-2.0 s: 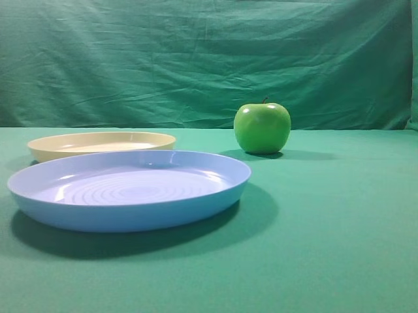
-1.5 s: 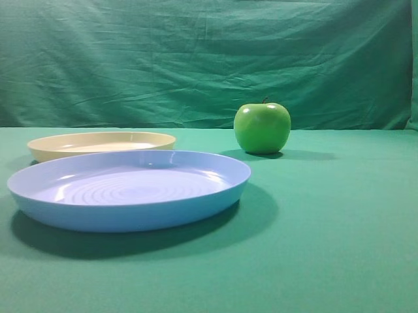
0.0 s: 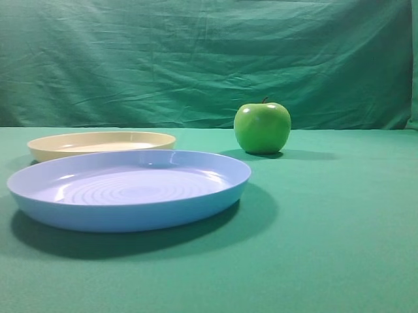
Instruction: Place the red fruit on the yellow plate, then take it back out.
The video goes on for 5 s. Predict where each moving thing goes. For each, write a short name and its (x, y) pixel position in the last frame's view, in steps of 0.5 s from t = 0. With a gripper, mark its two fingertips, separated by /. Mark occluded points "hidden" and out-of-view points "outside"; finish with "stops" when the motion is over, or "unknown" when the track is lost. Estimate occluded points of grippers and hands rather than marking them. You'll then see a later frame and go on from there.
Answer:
red and yellow fruit: hidden hidden hidden hidden hidden hidden hidden hidden (215, 12) (141, 87) (120, 124)
black robot gripper: outside outside outside outside outside outside outside outside outside (113, 112)/(138, 100) (101, 127)/(146, 118)

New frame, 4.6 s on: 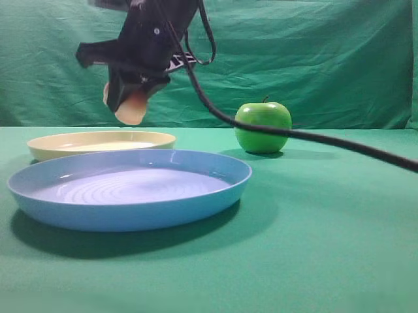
red and yellow fruit: (126, 102) (118, 128) (114, 133) stops
black robot gripper: (113, 112)/(138, 100) (96, 128)/(148, 120) outside outside outside outside outside outside outside outside outside

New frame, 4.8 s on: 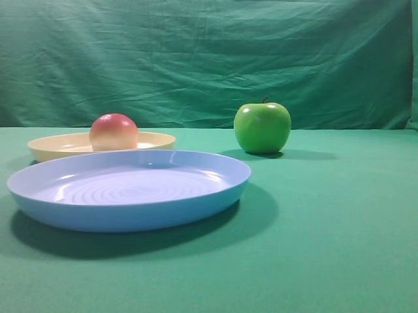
black robot gripper: outside outside outside outside outside outside outside (104, 71)/(154, 77) (99, 98)/(149, 100) (90, 145)/(141, 139) (96, 139)/(128, 130)

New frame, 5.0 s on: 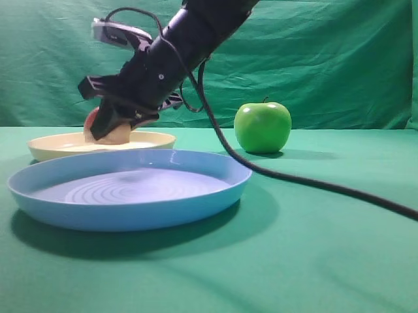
red and yellow fruit: (108, 127) (149, 6) hidden hidden (417, 122) hidden hidden hidden hidden hidden hidden
black robot gripper: (96, 139)/(127, 129) outside outside outside outside (393, 132)/(417, 130) (389, 50)/(417, 52) outside outside outside outside

